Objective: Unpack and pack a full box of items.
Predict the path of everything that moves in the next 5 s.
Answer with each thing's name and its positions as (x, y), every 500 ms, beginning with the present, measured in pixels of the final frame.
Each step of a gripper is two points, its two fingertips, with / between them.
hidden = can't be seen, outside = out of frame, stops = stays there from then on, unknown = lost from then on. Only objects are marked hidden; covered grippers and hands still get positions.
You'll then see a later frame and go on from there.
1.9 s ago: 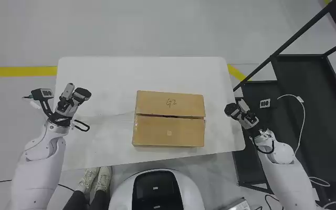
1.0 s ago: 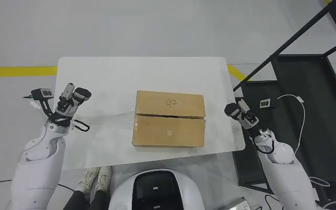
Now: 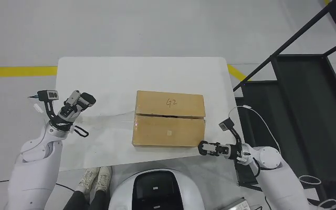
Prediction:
cardboard box: (169, 119) (169, 117) (169, 115) (170, 113) (169, 112) (169, 109) (169, 109) (169, 109) (168, 109) stops
robot's left gripper: (93, 94)/(77, 93) (94, 96)/(79, 95) (92, 95)/(76, 94) (90, 96)/(75, 94) (71, 93)/(51, 91) (69, 93)/(49, 91) (108, 98)/(92, 98) (113, 101)/(99, 101) stops
robot's right gripper: (204, 147)/(197, 147) (189, 157)/(187, 158) (186, 137)/(184, 141) (172, 145)/(172, 148) (161, 142)/(163, 142) (159, 144)/(160, 144) (206, 132)/(197, 124) (211, 125)/(202, 118) (208, 101)/(207, 102) (203, 101)/(200, 104) (201, 116)/(193, 115)

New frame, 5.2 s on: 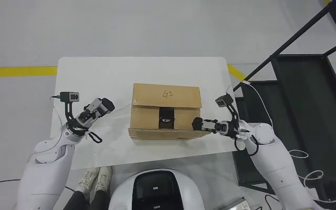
robot's left gripper: (113, 101)/(99, 101) (113, 101)/(99, 101) (113, 101)/(99, 101) (117, 102)/(103, 103) (138, 115)/(121, 116) (139, 115)/(131, 114) (137, 97)/(132, 93) (144, 75)/(137, 67) (142, 63)/(143, 51) (137, 68)/(150, 57) (128, 63)/(139, 51)
robot's right gripper: (204, 125)/(191, 123) (191, 155)/(185, 151) (181, 157)/(183, 152) (181, 160)/(179, 155) (218, 135)/(193, 141) stops

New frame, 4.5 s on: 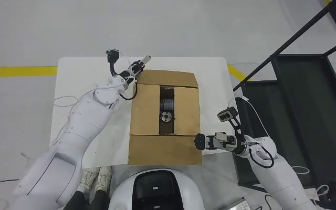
robot's left gripper: (137, 68)/(150, 57) (128, 63)/(139, 51) (112, 67)/(106, 60) (111, 97)/(98, 100) (111, 97)/(98, 100) (106, 98)/(97, 99) (87, 81)/(70, 80) (96, 88)/(83, 85) (101, 96)/(104, 88) (85, 70)/(73, 65) (121, 83)/(121, 81)
robot's right gripper: (218, 135)/(193, 141) (218, 135)/(193, 141) (187, 130)/(180, 133) (164, 116)/(171, 118) (163, 116)/(170, 118) (144, 122)/(157, 125) (120, 123)/(130, 121) (94, 137)/(112, 133) (122, 127)/(132, 122) (142, 130)/(147, 125) (177, 117)/(174, 117)

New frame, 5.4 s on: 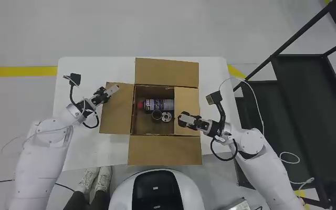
robot's left gripper: (109, 91)/(118, 87) (122, 98)/(136, 97) (112, 74)/(121, 77) (152, 76)/(166, 84) (169, 85)/(187, 95) (172, 92)/(189, 98) (173, 99)/(191, 99) (186, 89)/(197, 87) (199, 91)/(208, 88) (186, 90)/(192, 91) (169, 101)/(171, 102)
robot's right gripper: (181, 117)/(177, 117) (180, 118)/(177, 118) (178, 118)/(175, 117) (193, 115)/(187, 115) (196, 117)/(189, 118) (192, 119)/(187, 119) (192, 126)/(187, 125) (174, 139)/(172, 135) (191, 120)/(192, 120) (210, 102)/(210, 110) (204, 101)/(208, 112)

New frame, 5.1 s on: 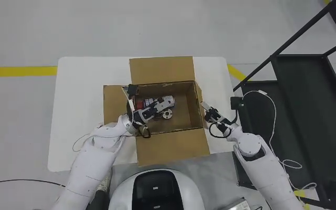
robot's left gripper: (167, 101)/(169, 103) (140, 88)/(133, 94) (120, 87)/(110, 93) (120, 87)/(110, 93) (120, 88)/(110, 93) (120, 88)/(110, 93) (123, 88)/(113, 93) (84, 93)/(71, 92) stops
robot's right gripper: (201, 101)/(206, 113) (193, 98)/(202, 95) (165, 108)/(180, 100) (165, 108)/(180, 100) (165, 108)/(180, 100) (165, 108)/(180, 100) (164, 108)/(180, 100) (150, 119)/(167, 99) (149, 119)/(165, 99) (147, 122)/(164, 103) (148, 122)/(165, 104)

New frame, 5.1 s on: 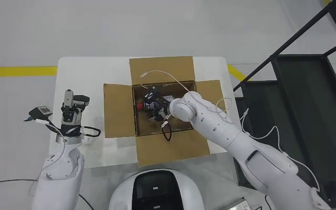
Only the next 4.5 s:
metal pipe sleeve: (158, 114) (157, 114) (156, 113) (156, 114) (156, 114) (157, 113) (177, 105) (208, 98) (223, 100) (238, 102)
robot's right gripper: (148, 122)/(164, 105) (152, 117)/(157, 111) (150, 118)/(155, 111) (154, 118)/(160, 111) (154, 118)/(160, 111) (154, 118)/(160, 111) (177, 107)/(184, 100) (201, 100)/(208, 95) (216, 97)/(224, 93) (235, 101)/(243, 100)

